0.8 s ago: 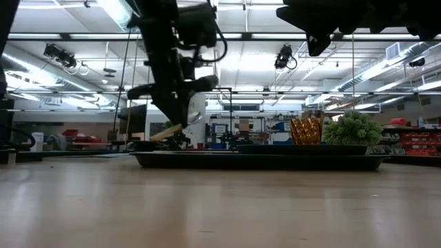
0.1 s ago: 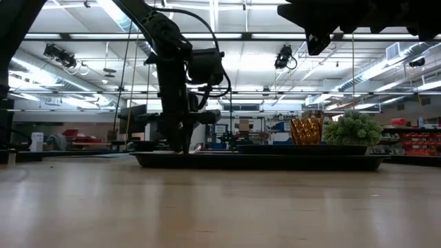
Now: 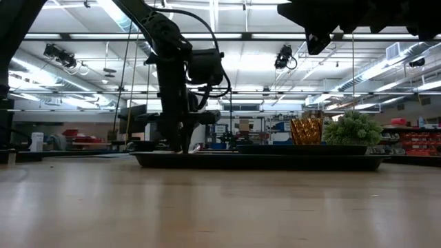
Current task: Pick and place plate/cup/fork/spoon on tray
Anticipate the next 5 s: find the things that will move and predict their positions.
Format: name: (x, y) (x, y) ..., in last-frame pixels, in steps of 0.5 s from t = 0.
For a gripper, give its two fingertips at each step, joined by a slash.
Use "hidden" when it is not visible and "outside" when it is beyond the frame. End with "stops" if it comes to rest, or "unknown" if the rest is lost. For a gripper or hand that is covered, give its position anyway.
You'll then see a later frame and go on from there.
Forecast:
robot's left gripper: (180, 155)/(185, 155) (178, 145)/(187, 145) (197, 105)/(200, 105) (176, 90)/(176, 90) (153, 62)/(152, 62) (113, 29)/(113, 29) (78, 18)/(78, 17) outside outside outside outside
robot's right gripper: outside/(280, 9) outside/(306, 11) (328, 29)/(321, 38) (328, 35)/(322, 43) (326, 38)/(320, 45) (325, 59)/(321, 68) (318, 63)/(318, 68) stops

